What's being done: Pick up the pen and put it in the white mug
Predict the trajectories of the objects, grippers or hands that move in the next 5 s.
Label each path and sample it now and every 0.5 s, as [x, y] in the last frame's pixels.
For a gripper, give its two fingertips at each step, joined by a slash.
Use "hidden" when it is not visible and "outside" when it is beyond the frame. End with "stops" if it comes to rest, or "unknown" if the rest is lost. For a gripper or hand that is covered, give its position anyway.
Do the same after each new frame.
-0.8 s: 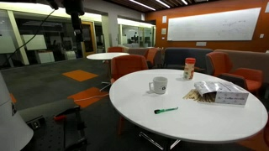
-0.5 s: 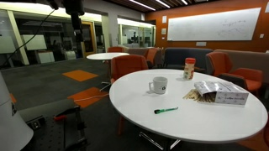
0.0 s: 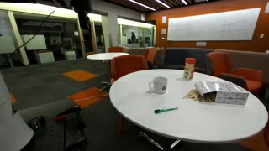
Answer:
green pen with black cap: [166, 110] [166, 110] [166, 110] [166, 110] [166, 110] [165, 110] [165, 106] [169, 89] [171, 76] [169, 71] [168, 70]
gripper: [89, 40]/[91, 41] [127, 53]/[125, 51] [152, 79]/[145, 73] [158, 104]/[151, 95] [165, 112]/[157, 102] [163, 114]/[158, 109] [160, 110]/[159, 109] [165, 91]/[164, 90] [168, 72]/[167, 72] [165, 73]/[164, 73] [165, 73]/[165, 73]

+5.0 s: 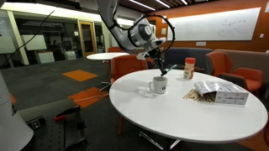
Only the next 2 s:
green pen with black cap: [168, 70] [166, 73] [165, 77] [162, 83] [163, 83]
gripper: [165, 73]/[165, 73] [162, 75]/[162, 75] [163, 76]/[161, 76] [163, 75]/[158, 72] [159, 68]/[155, 65]

